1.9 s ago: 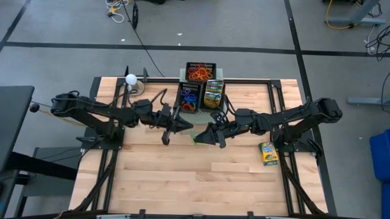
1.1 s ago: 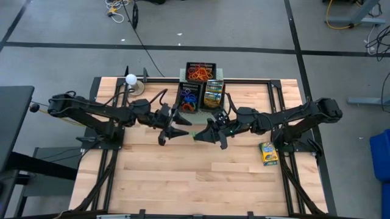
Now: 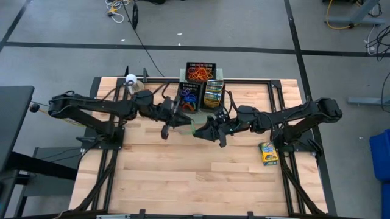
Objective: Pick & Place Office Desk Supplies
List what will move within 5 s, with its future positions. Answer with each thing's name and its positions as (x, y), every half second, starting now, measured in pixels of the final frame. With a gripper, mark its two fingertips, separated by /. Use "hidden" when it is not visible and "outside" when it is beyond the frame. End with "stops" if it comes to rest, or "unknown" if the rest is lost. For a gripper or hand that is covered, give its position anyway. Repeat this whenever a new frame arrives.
green hair tie: (193, 127) (183, 106) (186, 96) (186, 99) (185, 102) stops
yellow crayon box: (268, 153) (268, 153) (268, 153) (268, 153) (268, 153) hidden (268, 153) (268, 154) (268, 156) (230, 166) (219, 164)
robot's left gripper: (194, 122)/(194, 123) (183, 105)/(183, 106) (182, 93)/(182, 94) (182, 94)/(184, 97) (176, 93)/(176, 95) (169, 107)/(169, 108) (169, 108)/(169, 109) (169, 108)/(169, 109) (169, 107)/(169, 107) (169, 109)/(169, 109) (170, 114)/(170, 114)
robot's right gripper: (194, 136)/(193, 134) (193, 135)/(193, 129) (195, 129)/(196, 127) (203, 125)/(203, 124) (226, 138)/(226, 138) (249, 159)/(249, 159) (266, 160)/(267, 156) (270, 166)/(269, 161) (264, 169)/(264, 168) (228, 162)/(228, 162) (213, 159)/(215, 159)

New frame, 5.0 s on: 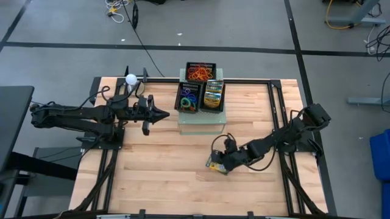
robot's right gripper: (213, 159)/(215, 159) (217, 172)/(219, 168) (227, 171)/(227, 170) (226, 166)/(226, 166) (224, 169)/(224, 169) (229, 170)/(227, 166) (228, 167)/(224, 162) (217, 161)/(213, 156) (221, 162)/(220, 160) (221, 164)/(220, 160) (221, 165)/(219, 161)

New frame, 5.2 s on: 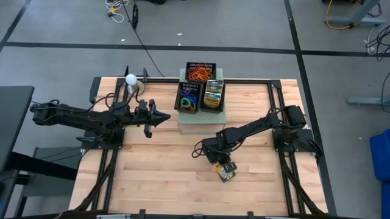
yellow crayon box: (223, 170) (221, 167) (218, 155) (212, 106) stops
robot's right gripper: (221, 165)/(220, 162) (220, 159)/(220, 159) (220, 148)/(220, 148) (217, 103)/(217, 103) (216, 93)/(216, 93) (214, 95)/(214, 94) (213, 99)/(213, 96) (211, 106)/(211, 102) (211, 108)/(212, 104) (204, 126)/(204, 126) (220, 125)/(220, 124)

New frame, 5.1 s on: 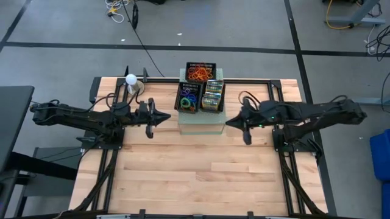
robot's left gripper: (171, 116)/(171, 116) (170, 110)/(170, 110) (170, 114)/(170, 115) (169, 116)/(169, 116) (170, 113)/(170, 113) (169, 117)/(169, 117) (158, 118)/(158, 118) (151, 118)/(151, 118) (152, 119)/(152, 119) (151, 118)/(151, 118) (152, 114)/(152, 114)
robot's right gripper: (225, 124)/(225, 123) (239, 120)/(239, 119) (251, 119)/(251, 118) (254, 122)/(254, 122) (255, 113)/(255, 112) (250, 119)/(250, 119) (248, 120)/(248, 120) (250, 119)/(250, 119) (246, 122)/(246, 122) (245, 116)/(245, 116) (247, 110)/(247, 109)

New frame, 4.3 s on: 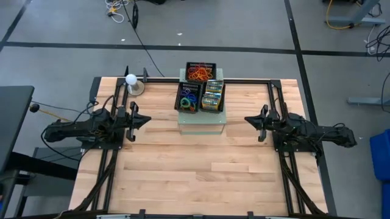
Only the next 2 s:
robot's right gripper: (245, 119)/(245, 119) (246, 111)/(246, 110) stops

